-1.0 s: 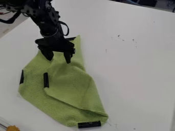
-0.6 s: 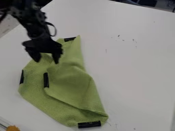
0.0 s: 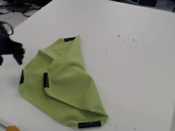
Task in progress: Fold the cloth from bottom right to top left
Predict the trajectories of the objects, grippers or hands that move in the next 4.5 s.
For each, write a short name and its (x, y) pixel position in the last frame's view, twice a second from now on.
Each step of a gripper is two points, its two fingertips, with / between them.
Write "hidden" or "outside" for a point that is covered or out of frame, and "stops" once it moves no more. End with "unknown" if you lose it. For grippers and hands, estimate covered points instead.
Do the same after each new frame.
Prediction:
green cloth with black tape: (64, 86) (64, 86) (64, 86) (64, 86) (63, 85) (62, 85) (65, 86) (70, 88) (75, 89) (76, 90)
black robot gripper: (1, 65)/(21, 65) (1, 77)/(21, 76) (3, 77)/(24, 76) (4, 77)/(24, 76) (11, 78)/(24, 78) (18, 79)/(24, 79) (29, 72)/(33, 72) (51, 69)/(55, 69) (71, 71)/(76, 72) (76, 70)/(91, 75)

